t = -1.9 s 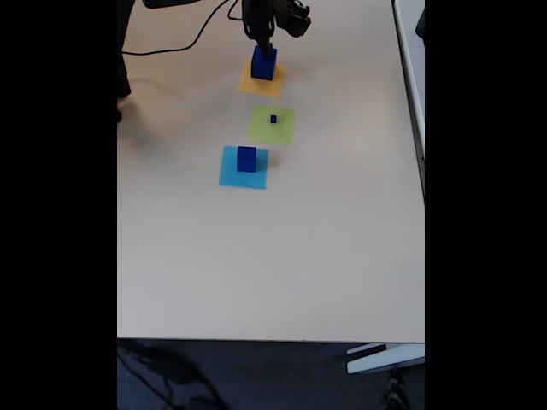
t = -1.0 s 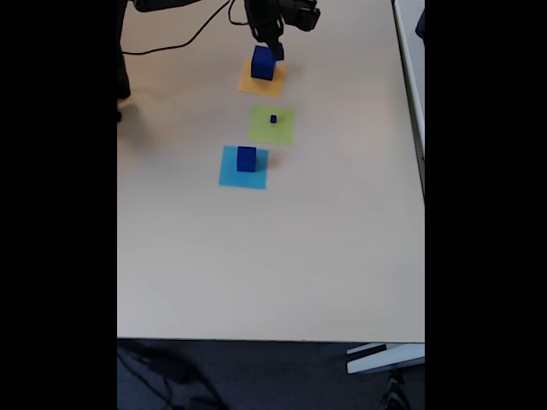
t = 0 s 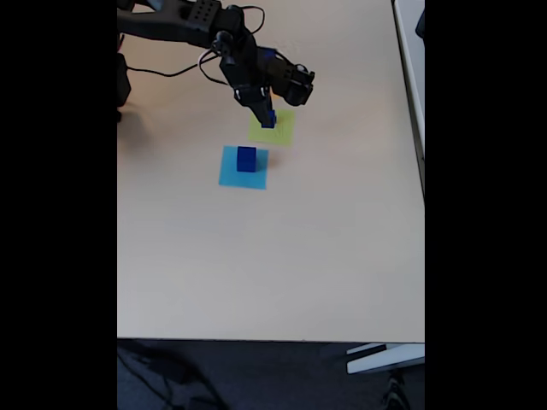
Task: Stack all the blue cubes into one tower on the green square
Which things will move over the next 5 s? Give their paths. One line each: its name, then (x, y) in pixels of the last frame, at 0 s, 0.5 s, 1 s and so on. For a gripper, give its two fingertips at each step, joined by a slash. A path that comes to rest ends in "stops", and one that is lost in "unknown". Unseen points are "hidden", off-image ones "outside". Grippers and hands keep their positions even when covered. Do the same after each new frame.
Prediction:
small blue cube: (268, 119) (258, 132) (250, 141) (251, 144) (249, 147) stops
gripper: (273, 113)/(272, 121) (261, 127)/(260, 134) (253, 135)/(253, 143) (255, 138)/(255, 145) (253, 140)/(253, 147) (252, 142)/(252, 150) (252, 143)/(251, 150) stops

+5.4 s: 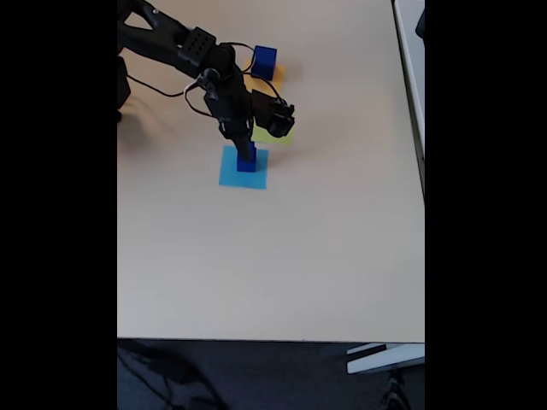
gripper: (252, 143)/(251, 159) (276, 119)/(277, 136) (298, 89)/(298, 108) (298, 97)/(297, 115) (281, 102)/(280, 116) (281, 108)/(280, 123) (280, 108)/(280, 122) (273, 112)/(275, 124) (271, 113)/(272, 120) (269, 115)/(270, 120) (268, 115)/(269, 117)

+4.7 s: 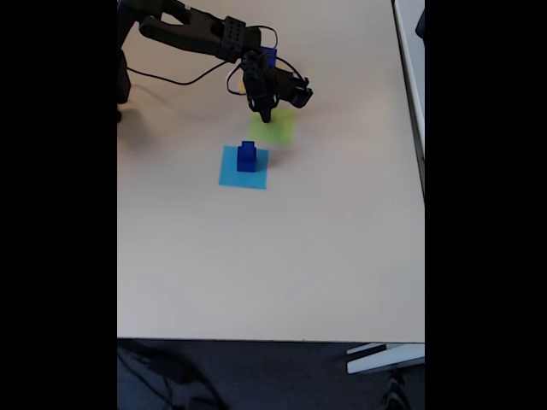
tiny blue cube: (266, 118) (267, 115) (280, 97) (263, 120) (253, 133) (249, 140) stops
gripper: (268, 115)/(269, 119) (271, 113)/(271, 115) (286, 95)/(286, 97) (264, 122)/(264, 124) (258, 131)/(258, 133) (251, 139)/(251, 141) (250, 141)/(250, 144) (251, 142)/(251, 144) (252, 141)/(252, 143) (251, 142)/(251, 146) (252, 142)/(251, 150)

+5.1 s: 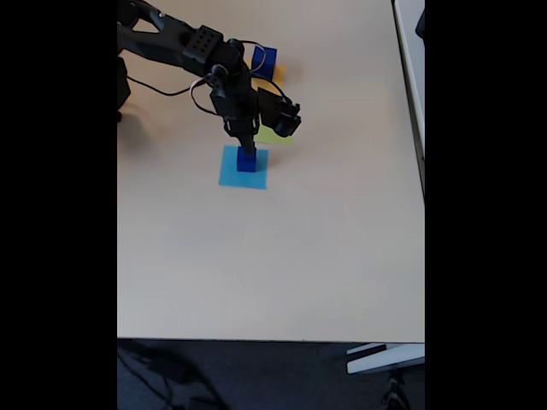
gripper: (254, 141)/(253, 150) (284, 116)/(285, 127) (312, 42)/(314, 54) (303, 44)/(302, 58) (286, 49)/(280, 62) (305, 26)/(317, 75) (300, 18)/(312, 66) (285, 40)/(295, 78) (289, 34)/(300, 72) (290, 24)/(289, 66) (272, 41)/(269, 78)

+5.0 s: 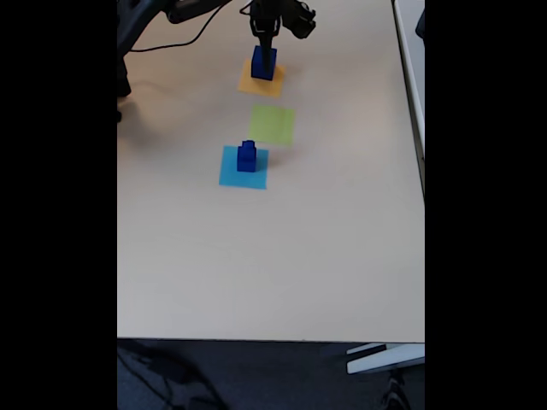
large blue cube: (264, 63) (264, 63) (264, 64) (263, 65) (263, 66) (265, 70) (268, 83) (270, 98) (274, 104) (279, 103) (276, 108)
gripper: (272, 41)/(269, 78) (270, 42)/(269, 78) (263, 49)/(263, 81) (263, 55)/(263, 77) (264, 56)/(264, 72) (265, 59)/(266, 74) (271, 62)/(272, 78) (268, 87)/(270, 103) (274, 94)/(274, 110) (280, 92)/(280, 108) (273, 97)/(272, 114)

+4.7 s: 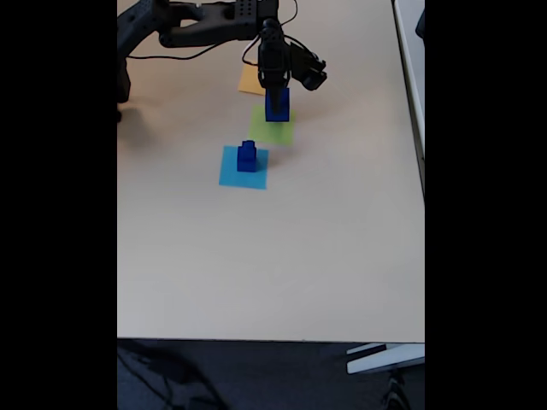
gripper: (278, 93)/(278, 109) (271, 100)/(270, 116) (274, 103)/(273, 119) (276, 103)/(274, 125) (288, 101)/(294, 130) (333, 65)/(351, 85) (302, 114)/(310, 133) (283, 111)/(288, 126) (266, 115)/(269, 129) (257, 125)/(260, 140) (254, 131)/(256, 145)

